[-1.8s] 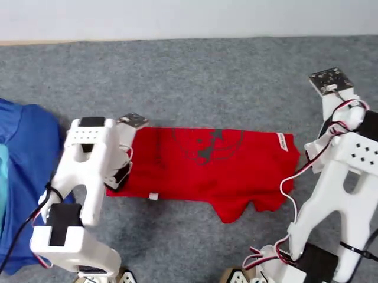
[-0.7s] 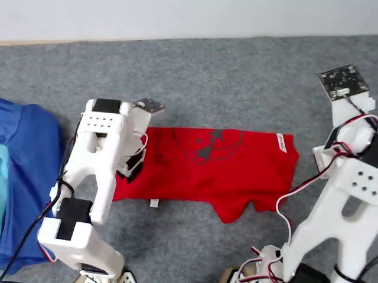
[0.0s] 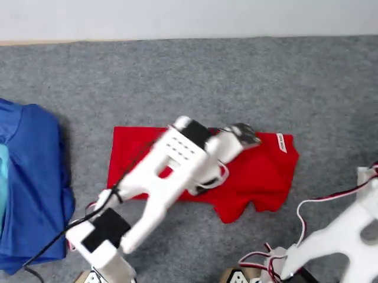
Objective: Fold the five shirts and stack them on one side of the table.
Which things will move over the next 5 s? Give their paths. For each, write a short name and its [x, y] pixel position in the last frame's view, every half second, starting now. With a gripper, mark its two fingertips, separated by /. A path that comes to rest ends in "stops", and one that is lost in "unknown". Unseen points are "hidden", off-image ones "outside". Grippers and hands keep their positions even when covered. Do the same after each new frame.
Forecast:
left gripper: [206, 176]/[201, 182] [229, 205]/[224, 215] [231, 206]/[226, 217] [233, 207]/[228, 219] [234, 209]/[232, 215] [232, 186]/[229, 190] [219, 166]/[216, 170] [209, 159]/[207, 165] [205, 151]/[203, 160] [202, 149]/[201, 157] [192, 143]/[193, 151]
right gripper: [369, 196]/[374, 199] outside outside outside outside outside outside outside outside outside [264, 177]/[270, 175]

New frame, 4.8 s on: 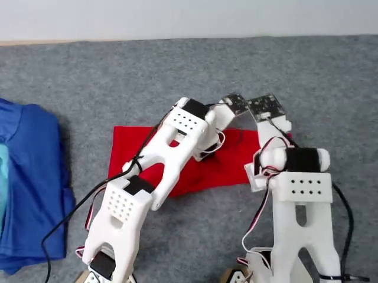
left gripper: [200, 147]/[200, 156] [180, 136]/[183, 142] [160, 124]/[166, 128] [148, 116]/[156, 119] [148, 116]/[156, 119] [148, 116]/[156, 119] [148, 117]/[156, 119] [147, 113]/[155, 116] [145, 110]/[154, 113] [76, 88]/[85, 88] [18, 139]/[26, 135]
right gripper: [267, 177]/[273, 175] [260, 176]/[266, 174] [254, 176]/[259, 174] [245, 171]/[250, 169] [257, 143]/[262, 141] [263, 147]/[269, 146] [267, 162]/[272, 163] [275, 171]/[280, 172] [261, 163]/[266, 163] [260, 144]/[266, 143] [209, 130]/[215, 128]

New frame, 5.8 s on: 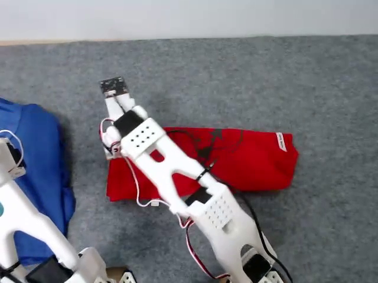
red T-shirt: [201, 162] [201, 162] [197, 162] [194, 162] [203, 158] [223, 159] [234, 160] [237, 160] stops
right gripper: [125, 157]/[132, 152] [112, 167]/[122, 160] [115, 168]/[121, 163] [124, 159]/[128, 157] [147, 138]/[150, 136] [201, 139]/[205, 138] [242, 147]/[246, 146] [252, 143]/[256, 142] [255, 137]/[261, 136] [258, 130]/[265, 129] [266, 156]/[272, 156]

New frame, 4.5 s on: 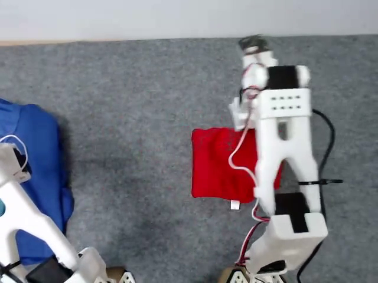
left gripper: [19, 175]/[27, 170] [20, 176]/[28, 172] [21, 177]/[28, 172] [21, 177]/[28, 172] [21, 177]/[28, 172] [21, 177]/[28, 172] [21, 177]/[28, 172] [29, 172]/[37, 168] [39, 166]/[47, 163] stops
right gripper: [253, 131]/[260, 130] [267, 158]/[273, 158] [288, 162]/[293, 164] [284, 165]/[290, 167] [276, 166]/[282, 166] [256, 159]/[261, 158] [248, 167]/[253, 166] [271, 165]/[276, 166] [274, 150]/[279, 150] [270, 138]/[275, 137] [259, 133]/[264, 132]

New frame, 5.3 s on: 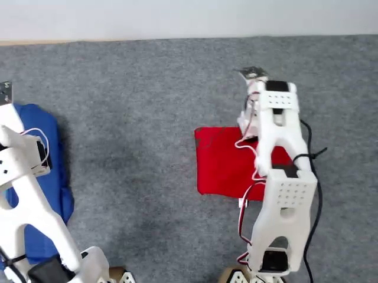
red T-shirt: [243, 162] [243, 162] [239, 164] [237, 166] [236, 165] [235, 165] [235, 165] [235, 165] [235, 165] [241, 164] [256, 162]
right gripper: [256, 138]/[262, 137] [236, 149]/[241, 147] [213, 169]/[218, 167] [212, 154]/[217, 153] [208, 142]/[213, 140] [219, 142]/[224, 140] [234, 145]/[239, 143] [242, 152]/[250, 150] [247, 160]/[260, 158] [259, 163]/[274, 161] [279, 159]/[292, 157]

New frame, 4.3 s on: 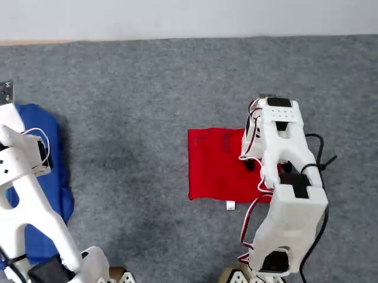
red T-shirt: [235, 165] [250, 163] [266, 161] [274, 159] [278, 158] [281, 157] [281, 157] [281, 157] [281, 156] [283, 155] [296, 157]
right gripper: [251, 165]/[266, 162] [271, 161]/[285, 159] [290, 156]/[303, 155] [300, 147]/[313, 149] [303, 135]/[317, 140] [302, 128]/[318, 136] [283, 143]/[302, 154] [267, 156]/[288, 169] [273, 155]/[286, 164] [282, 154]/[288, 158] [301, 158]/[307, 162]

